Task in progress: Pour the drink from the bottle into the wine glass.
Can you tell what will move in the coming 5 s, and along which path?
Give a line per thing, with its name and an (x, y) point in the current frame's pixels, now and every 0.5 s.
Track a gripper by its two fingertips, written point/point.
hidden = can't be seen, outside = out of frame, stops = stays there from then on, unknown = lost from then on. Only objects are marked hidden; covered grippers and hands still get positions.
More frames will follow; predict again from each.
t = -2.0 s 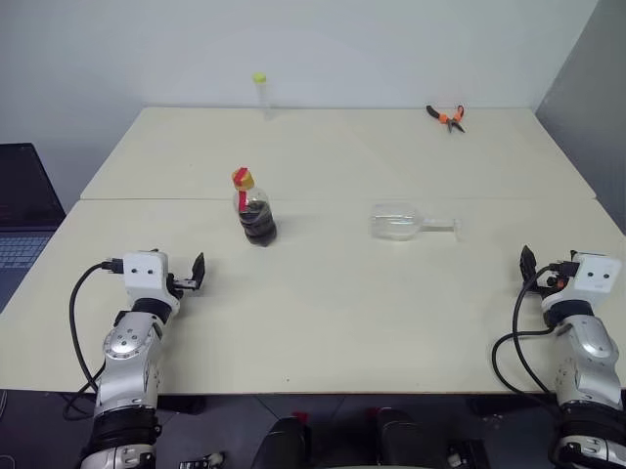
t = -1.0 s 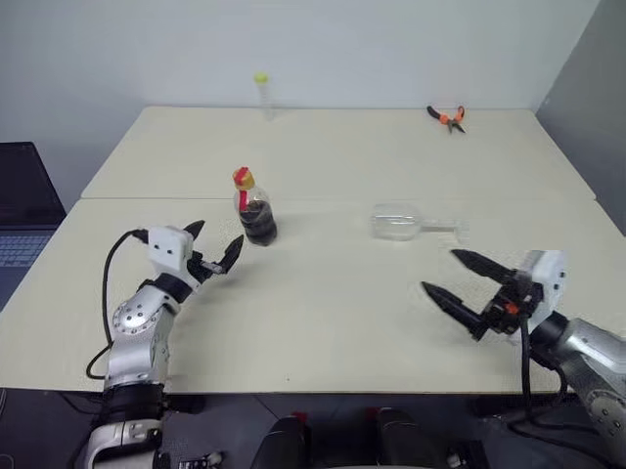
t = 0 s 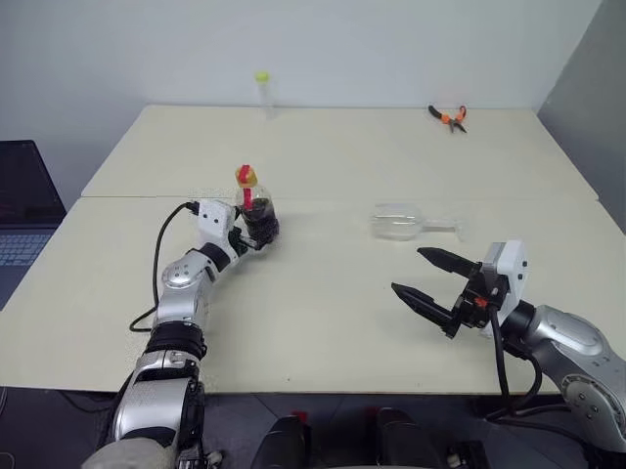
plastic drink bottle: (257, 209) (261, 210) (299, 231) (353, 266) (371, 282) (374, 282) (376, 283) (379, 287) (378, 285) (377, 278) (376, 278)
yellow and red bottle cap: (246, 174) (251, 175) (295, 199) (361, 237) (386, 258) (390, 260) (394, 260) (407, 260) (403, 258) (399, 251) (399, 251)
left gripper: (244, 204)/(276, 219) (254, 200)/(281, 211) (301, 222)/(320, 235) (367, 260)/(375, 280) (383, 278)/(390, 300) (386, 278)/(393, 300) (388, 278)/(394, 299) (389, 279)/(396, 301) (388, 278)/(394, 299) (385, 272)/(392, 291) (385, 272)/(392, 291)
right gripper: (391, 283)/(417, 249) (387, 283)/(413, 248) (389, 293)/(416, 257) (389, 296)/(419, 259) (376, 273)/(409, 236) (374, 261)/(399, 235) (378, 265)/(388, 247) (396, 275)/(392, 252) (390, 268)/(405, 245) (383, 254)/(420, 234) (385, 252)/(411, 235)

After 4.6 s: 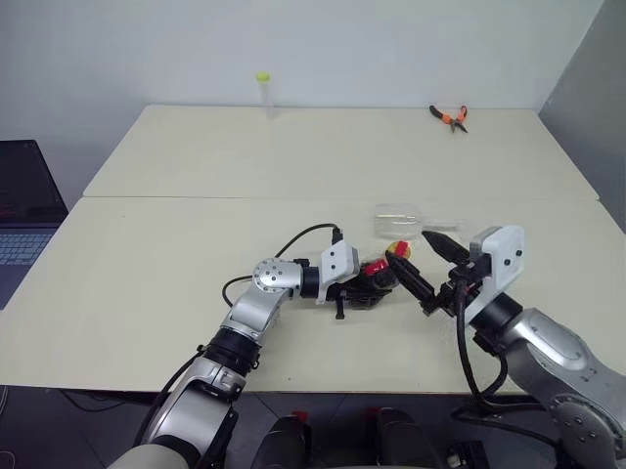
right gripper: (385, 250)/(422, 231) (385, 253)/(408, 236) (387, 257)/(397, 241) (396, 272)/(398, 248) (385, 255)/(408, 227) (375, 243)/(416, 211) (372, 249)/(410, 214) (374, 254)/(411, 219) (396, 262)/(432, 234) (403, 278)/(435, 252) (384, 258)/(408, 240)

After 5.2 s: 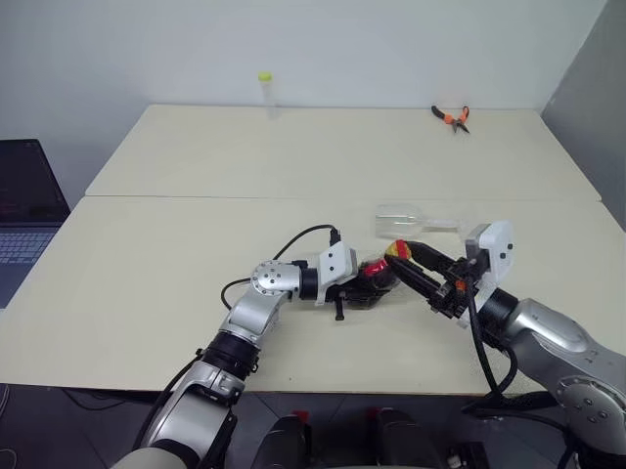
plastic drink bottle: (376, 277) (376, 277) (376, 277) (377, 276) (364, 259) (306, 214) (241, 201) (234, 205) stops
yellow and red bottle cap: (400, 250) (428, 267) (456, 284) (469, 299) (463, 307) (463, 307) hidden hidden hidden (463, 307) (462, 307)
left gripper: (384, 271)/(391, 290) (385, 270)/(392, 290) (385, 270)/(392, 289) (386, 268)/(393, 288) (371, 252)/(380, 270) (298, 207)/(323, 216) (229, 194)/(255, 199) (218, 206)/(259, 210) (206, 229)/(249, 232) (256, 253)/(290, 269) (305, 251)/(331, 278)
right gripper: (383, 255)/(403, 241) (413, 270)/(430, 258) (442, 286)/(458, 274) (453, 301)/(474, 289) (440, 306)/(472, 288) (386, 271)/(420, 234) (345, 263)/(373, 227) (344, 263)/(371, 226) (365, 268)/(394, 233) (411, 255)/(434, 221) (428, 239)/(443, 206)

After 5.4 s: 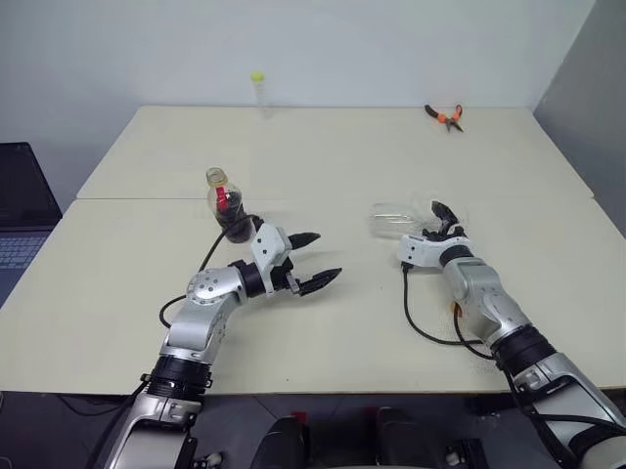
clear wine glass: (414, 223) (403, 219) (373, 215) (343, 211) (345, 209) (345, 209) (348, 210) (351, 211) stops
left gripper: (321, 235)/(342, 269) (309, 237)/(332, 269) (282, 240)/(306, 272) (254, 243)/(280, 275) (247, 225)/(273, 257) (253, 209)/(280, 245) (259, 203)/(286, 241) (253, 223)/(282, 256) (216, 234)/(255, 246) (207, 216)/(248, 224) (212, 201)/(254, 205)
right gripper: (424, 232)/(433, 201) (416, 227)/(420, 216) (378, 229)/(385, 222) (339, 232)/(350, 229) (336, 232)/(352, 225) (328, 248)/(358, 227) (337, 262)/(365, 239) (355, 285)/(378, 255) (365, 300)/(384, 256) (362, 293)/(382, 249) (362, 285)/(384, 241)

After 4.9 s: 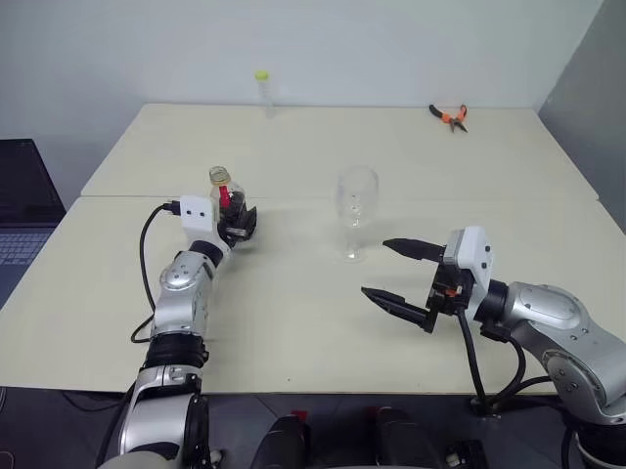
plastic drink bottle: (231, 206) (232, 204) (281, 148) (316, 152) (318, 151) (317, 144) (316, 141) (315, 135) (313, 132) (310, 129) (310, 126)
left gripper: (211, 202)/(256, 206) (217, 196)/(246, 200) (273, 148)/(293, 147) (317, 164)/(315, 140) (322, 169)/(329, 144) (321, 159)/(329, 127) (320, 156)/(329, 123) (318, 151)/(327, 119) (315, 149)/(323, 118) (312, 146)/(319, 115) (311, 143)/(318, 112)
right gripper: (361, 287)/(382, 242) (364, 278)/(388, 234) (370, 238)/(405, 204) (364, 213)/(404, 185) (360, 209)/(400, 184) (354, 213)/(394, 188) (350, 218)/(390, 192) (351, 222)/(390, 196) (355, 226)/(393, 200) stops

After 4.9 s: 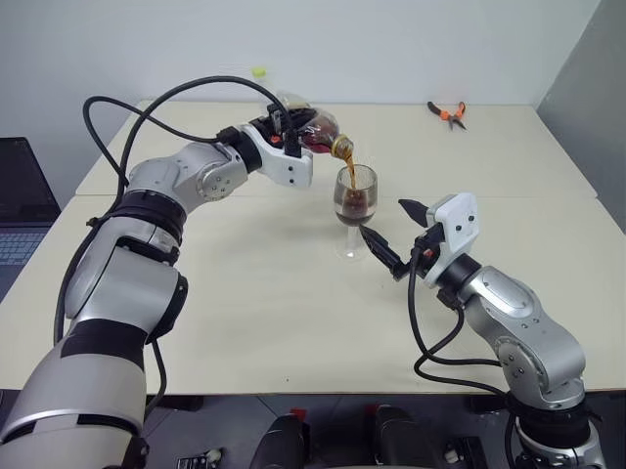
plastic drink bottle: (310, 126) (309, 126) (308, 127) (308, 125) (309, 126) (316, 130) (304, 121) (245, 162) (214, 199) stops
left gripper: (311, 143)/(318, 111) (310, 144)/(318, 113) (309, 143)/(315, 113) (309, 142)/(316, 111) (310, 143)/(317, 111) (316, 146)/(324, 115) (303, 132)/(297, 107) (234, 161)/(253, 155) (200, 193)/(228, 195) (197, 200)/(242, 203) (182, 221)/(225, 230)
right gripper: (360, 225)/(398, 200) (359, 227)/(397, 202) (358, 227)/(396, 202) (356, 228)/(394, 202) (355, 228)/(393, 202) (354, 227)/(393, 201) (350, 232)/(388, 204) (344, 253)/(376, 218) (338, 276)/(365, 235) (340, 278)/(366, 238) (355, 278)/(383, 243)

